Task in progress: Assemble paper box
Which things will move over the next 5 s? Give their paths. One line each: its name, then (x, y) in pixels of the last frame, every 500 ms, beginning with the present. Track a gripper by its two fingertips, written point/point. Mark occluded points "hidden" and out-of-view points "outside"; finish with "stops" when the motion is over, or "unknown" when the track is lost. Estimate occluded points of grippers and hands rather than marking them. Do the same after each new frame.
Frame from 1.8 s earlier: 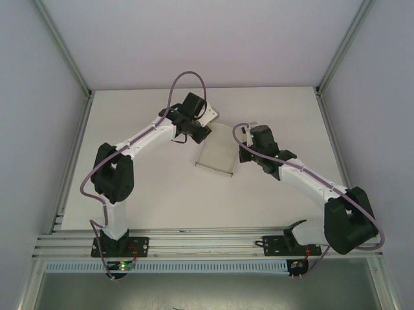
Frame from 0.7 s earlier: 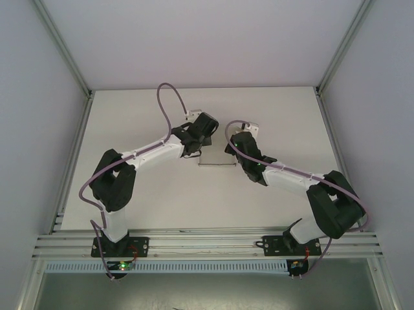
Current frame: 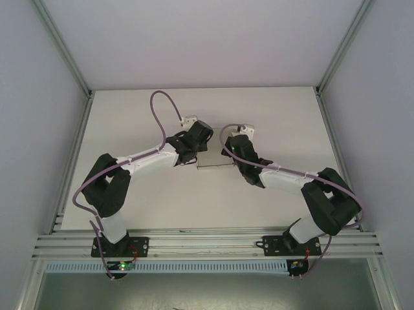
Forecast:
white paper box: (215, 148) (213, 154) (216, 160) (219, 166) (220, 167) (219, 168) (217, 166) (218, 164) stops
robot's left gripper: (196, 138)/(197, 138) (196, 145)/(196, 145) (200, 150)/(201, 150) (197, 157)/(204, 158) (180, 160)/(203, 163) (172, 147)/(194, 142) (190, 157)/(208, 150) (201, 161)/(210, 156) stops
robot's right gripper: (231, 137)/(231, 137) (230, 146)/(230, 146) (234, 154)/(235, 154) (238, 160)/(238, 160) (240, 161)/(240, 161) (237, 162)/(237, 162) (235, 164)/(235, 164) (233, 171)/(236, 170) (236, 178)/(252, 175) (240, 163)/(261, 164) (230, 162)/(246, 165)

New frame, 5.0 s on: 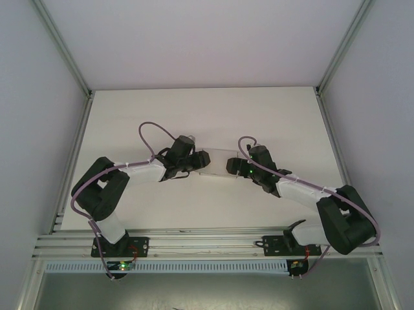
white paper box: (218, 163) (214, 164) (215, 163) (215, 162) (214, 163) (212, 162) (211, 161) (215, 155) (224, 155) (222, 156) (218, 160)
robot's left gripper: (201, 162)/(209, 159) (197, 165)/(207, 163) (191, 160)/(201, 158) (201, 158)/(206, 157) (196, 160)/(197, 160) (195, 160)/(195, 160) (194, 161)/(197, 159) (188, 131)/(205, 142) (211, 160)/(219, 187) (214, 163)/(217, 188) (215, 162)/(217, 179)
robot's right gripper: (230, 162)/(246, 165) (230, 164)/(239, 166) (232, 164)/(237, 165) (232, 163)/(239, 165) (229, 156)/(245, 159) (220, 161)/(231, 167) (222, 157)/(226, 160) (227, 152)/(231, 155) (234, 152)/(237, 157) (233, 153)/(236, 158) (226, 158)/(228, 165)

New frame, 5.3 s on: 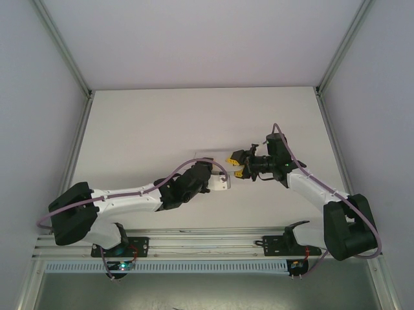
white paper box: (215, 163) (213, 166) (202, 177) (195, 184) (195, 183) (195, 181) (196, 181) (197, 180) stops
robot's left gripper: (215, 163)/(217, 175) (215, 165)/(216, 174) (200, 176)/(201, 186) (196, 183)/(197, 192) (197, 180)/(199, 189) (197, 179)/(198, 188) (197, 179)/(198, 188) (200, 177)/(201, 186) (201, 176)/(202, 185) (201, 176)/(203, 184) (202, 165)/(208, 185)
robot's right gripper: (227, 160)/(229, 168) (227, 156)/(233, 174) (246, 146)/(259, 148) (220, 166)/(230, 159) (212, 174)/(219, 167) (211, 171)/(216, 166) (213, 171)/(215, 168) (217, 170)/(218, 169) (217, 168)/(217, 168) (218, 170)/(218, 170) (220, 172)/(221, 172)

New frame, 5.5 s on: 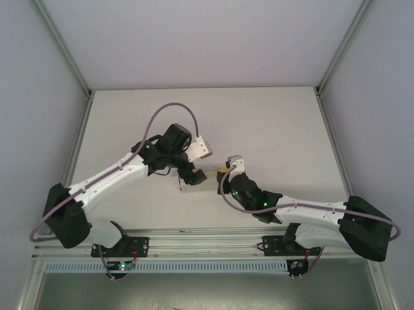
robot's left gripper: (195, 153)/(205, 175) (173, 159)/(184, 170) (174, 166)/(180, 171) (178, 170)/(179, 170) (179, 170)/(179, 170) (180, 171)/(180, 171) (182, 172)/(182, 172) (182, 173)/(182, 173) (184, 174)/(185, 174) (187, 173)/(187, 173) (188, 173)/(188, 173)
robot's right gripper: (219, 170)/(219, 170) (218, 169)/(218, 169) (218, 169)/(218, 169) (217, 169)/(217, 169) (217, 169)/(217, 169) (218, 169)/(218, 169) (219, 171)/(219, 171) (213, 175)/(230, 171) (216, 162)/(236, 165) (221, 166)/(238, 173) (222, 162)/(242, 167)

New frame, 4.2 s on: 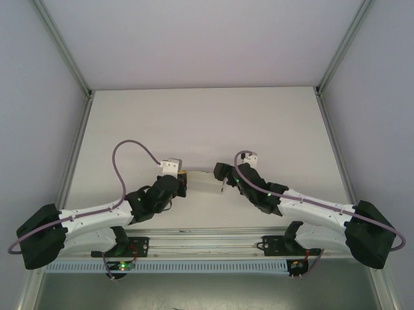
white paper box: (204, 181) (206, 181) (207, 180) (207, 180) (208, 179) (209, 178) (211, 180) stops
robot's left gripper: (186, 174)/(186, 174) (188, 173)/(188, 173) (188, 173)/(188, 173) (188, 173)/(188, 173) (189, 172)/(189, 172) (188, 171)/(188, 171) (191, 173)/(191, 173) (193, 173)/(193, 173) stops
robot's right gripper: (219, 165)/(239, 170) (222, 167)/(237, 175) (226, 154)/(246, 155) (223, 176)/(231, 174) (225, 173)/(226, 173) (224, 171)/(224, 171) (228, 181)/(228, 181) (227, 188)/(240, 185) (231, 163)/(250, 167) (231, 170)/(247, 176) (231, 173)/(246, 180)

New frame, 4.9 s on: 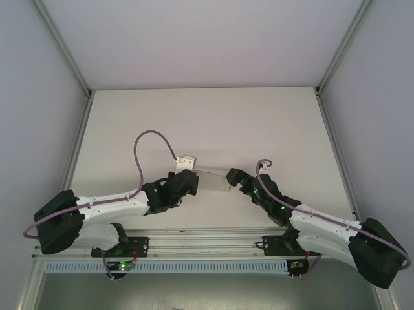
white paper box: (213, 179) (211, 178) (210, 178) (206, 176) (205, 176) (204, 176) stops
robot's left gripper: (194, 173)/(194, 173) (190, 175)/(195, 177) (186, 180)/(205, 188) (172, 167)/(192, 163) (179, 173)/(193, 166) (184, 173)/(191, 170) (183, 171)/(188, 169) (184, 168)/(188, 167) (184, 167)/(188, 166) (178, 173)/(187, 172) (170, 171)/(187, 169)
robot's right gripper: (230, 172)/(246, 180) (230, 170)/(245, 179) (229, 170)/(244, 179) (226, 169)/(241, 178) (225, 169)/(241, 176) (222, 169)/(239, 175) (220, 169)/(235, 172) (218, 170)/(224, 169) (220, 169)/(221, 169) (218, 168)/(222, 167) (217, 164)/(225, 164)

